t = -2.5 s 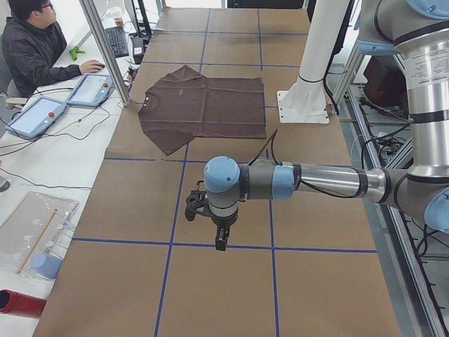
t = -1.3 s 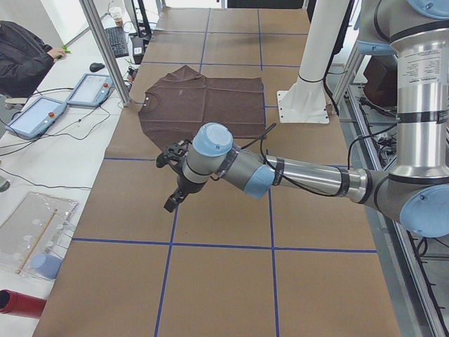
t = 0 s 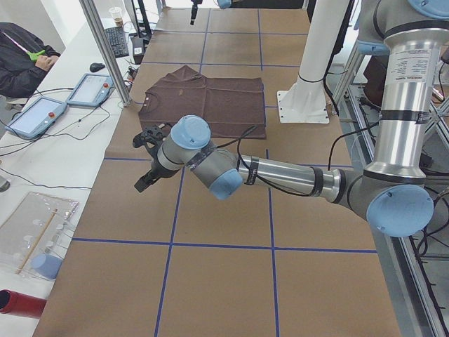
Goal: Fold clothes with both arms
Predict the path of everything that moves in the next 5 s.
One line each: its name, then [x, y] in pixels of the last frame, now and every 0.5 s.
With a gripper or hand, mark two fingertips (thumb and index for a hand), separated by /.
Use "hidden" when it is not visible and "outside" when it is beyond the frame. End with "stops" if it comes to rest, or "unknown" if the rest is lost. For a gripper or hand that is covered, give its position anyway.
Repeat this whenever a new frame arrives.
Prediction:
green-handled reacher stick: [21, 46] [23, 47] [25, 48] [27, 49] [27, 49] [27, 53] [27, 54] [27, 52] stops
human hand on the left: [48, 59]/[53, 62] [48, 62]/[53, 65] [48, 65]/[52, 68] [48, 68]/[52, 71] [47, 69]/[52, 72] [42, 69]/[47, 75] [38, 67]/[44, 74] [37, 60]/[43, 67] [37, 53]/[42, 59] stops
human hand on the right: [51, 58]/[49, 65] [52, 58]/[52, 64] [53, 58]/[55, 63] [54, 58]/[57, 62] [53, 57]/[56, 62] [44, 55]/[45, 61] [37, 56]/[37, 62] [34, 61]/[36, 70] [31, 67]/[34, 77] stops
robot's right gripper: [185, 42]/[186, 38] [185, 62]/[187, 58] [187, 66]/[188, 63] [186, 68]/[188, 64] [186, 69]/[187, 64] [185, 68]/[187, 65] [186, 67]/[186, 66] [182, 67]/[182, 67] [179, 75]/[179, 75] [179, 82]/[179, 82] [176, 81]/[178, 77]

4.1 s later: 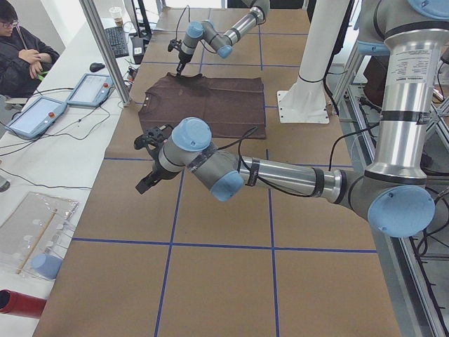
robot's left gripper: [143, 189]/[163, 174] [143, 189]/[164, 174] [143, 186]/[164, 171] [153, 169]/[170, 154] [159, 154]/[166, 138] [161, 152]/[164, 142] [163, 156]/[165, 146] [164, 156]/[167, 148] [166, 156]/[168, 148] [166, 153]/[166, 150] [165, 147]/[165, 146]
robot's right gripper: [179, 77]/[179, 77] [180, 82]/[180, 82] [175, 79]/[178, 75] [174, 51]/[176, 43] [182, 23]/[181, 16] [187, 13]/[186, 8] stops

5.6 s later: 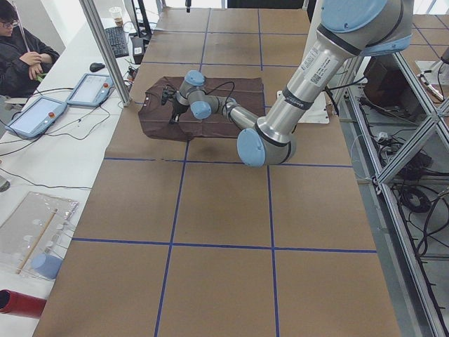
robot's left gripper: [171, 123]/[171, 123] [175, 118]/[175, 118] [175, 119]/[177, 112] [187, 115]/[192, 103] [217, 118]/[221, 104] [248, 126]/[248, 112] [261, 134]/[261, 126] [263, 137]/[262, 130] [264, 139]/[263, 132] stops
robot's right gripper: [189, 13]/[187, 8] [189, 14]/[187, 8] [188, 17]/[188, 11] [201, 29]/[204, 24] [227, 46]/[231, 41] [248, 63]/[252, 58] [253, 66]/[257, 61] stops

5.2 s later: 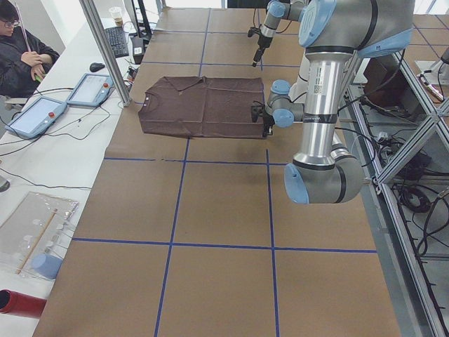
robot's right gripper: [254, 67]/[258, 62] [254, 67]/[258, 62] [254, 67]/[258, 62] [254, 67]/[258, 62] [254, 67]/[258, 62] [254, 67]/[258, 62] [254, 69]/[258, 64] [260, 77]/[262, 73] stops

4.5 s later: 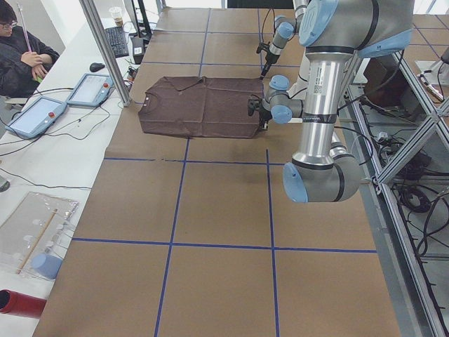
brown T-shirt: [202, 107] [202, 107] [202, 107] [202, 107] [205, 106] [214, 102] [223, 98] [218, 99] [212, 102] [208, 104] [205, 105]
robot's left gripper: [259, 130]/[259, 130] [258, 130]/[258, 130] [258, 130]/[258, 129] [257, 129]/[257, 129] [257, 128]/[257, 128] [262, 112]/[262, 112] [274, 91]/[274, 91] [246, 92]/[246, 92] [208, 104]/[208, 104] [186, 120]/[186, 120] [178, 130]/[178, 129]
robot's right gripper: [261, 80]/[263, 76] [260, 80]/[262, 76] [259, 80]/[261, 77] [259, 80]/[259, 79] [257, 79]/[257, 79] [259, 65]/[259, 64] [266, 38]/[266, 38] [250, 38]/[250, 38] [219, 50]/[219, 50] [196, 62]/[197, 62] [190, 70]/[190, 69]

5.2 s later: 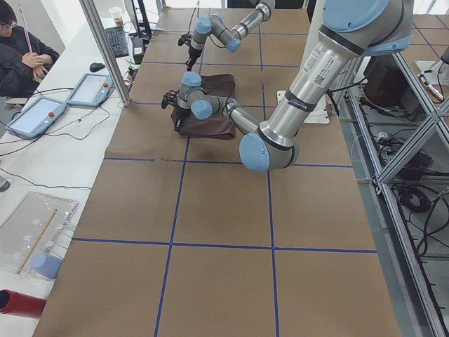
brown T-shirt: [203, 106] [203, 106] [203, 107] [203, 107] [203, 107] [203, 107] [201, 109] [198, 112] [188, 116] [179, 118] [178, 119]
green-handled reacher stick: [30, 48] [30, 48] [30, 48] [31, 48] [32, 49] [34, 50] [37, 50] [41, 49] [37, 47] stops
human hand on the left: [39, 54]/[45, 60] [39, 54]/[45, 60] [39, 54]/[45, 60] [39, 54]/[45, 60] [39, 54]/[44, 61] [39, 55]/[45, 61] [31, 52]/[36, 58] [19, 48]/[22, 51] outside outside outside
robot's left gripper: [177, 131]/[177, 131] [176, 133]/[180, 127] [194, 135]/[201, 122] [219, 138]/[220, 130] [229, 138]/[229, 130] [231, 137]/[231, 131] [229, 135]/[229, 135] [201, 145]/[201, 144] [158, 144]/[158, 144] [141, 141]/[142, 141] [145, 141]/[150, 134]
robot's right gripper: [190, 71]/[190, 70] [188, 72]/[191, 68] [186, 68]/[191, 61] [186, 67]/[191, 60] [187, 67]/[191, 59] [187, 67]/[191, 59] [187, 67]/[191, 59] [187, 67]/[192, 59] [187, 66]/[192, 58] [187, 66]/[192, 58] [187, 71]/[192, 65]

